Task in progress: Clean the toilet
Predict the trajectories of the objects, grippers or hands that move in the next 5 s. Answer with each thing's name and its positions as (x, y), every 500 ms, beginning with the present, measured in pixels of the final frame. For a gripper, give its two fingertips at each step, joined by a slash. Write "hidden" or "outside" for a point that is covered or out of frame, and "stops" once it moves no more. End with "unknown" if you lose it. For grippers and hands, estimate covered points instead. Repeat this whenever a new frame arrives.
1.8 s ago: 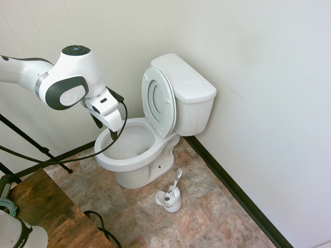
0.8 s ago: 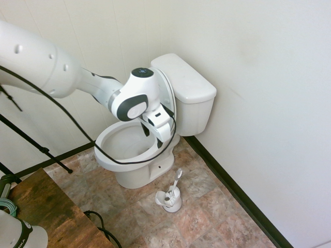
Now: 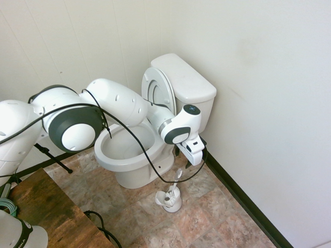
white toilet brush: (173, 188) (173, 188) (173, 188) (173, 188) (173, 188) (172, 189) (171, 187) (166, 178) (162, 168) (151, 154) (129, 129)
robot gripper: (177, 156)/(187, 168) (177, 165)/(186, 178) (177, 169)/(185, 181) (176, 170)/(183, 180) (176, 171)/(181, 178) (176, 174)/(178, 177) (171, 173)/(174, 176) (162, 160)/(165, 164) (153, 148)/(156, 151) (140, 131)/(143, 135) (117, 106)/(120, 110)

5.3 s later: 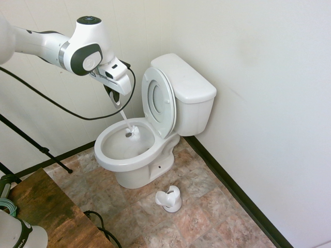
white toilet brush: (126, 120) (134, 124) (140, 129) (137, 130) (130, 133) (129, 144) (142, 144) (142, 138) (141, 133) (135, 129) (137, 122)
robot gripper: (114, 99)/(117, 102) (125, 105)/(128, 108) (132, 112)/(134, 115) (129, 113)/(132, 115) (122, 115)/(125, 118) (123, 129)/(125, 132) (137, 132)/(140, 135) (137, 122)/(140, 125) (136, 113)/(138, 116) (128, 108)/(131, 111) (128, 98)/(131, 101)

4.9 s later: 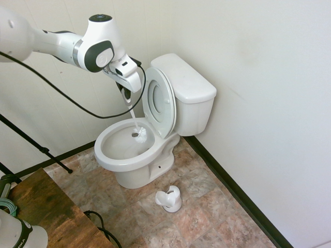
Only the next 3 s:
white toilet brush: (135, 119) (151, 137) (159, 161) (165, 175) (168, 182) (171, 187) (174, 188)
robot gripper: (126, 96)/(129, 99) (144, 113)/(147, 117) (157, 141)/(160, 144) (166, 155)/(169, 158) (171, 163)/(174, 166) (178, 168)/(180, 171) (180, 169)/(182, 172)

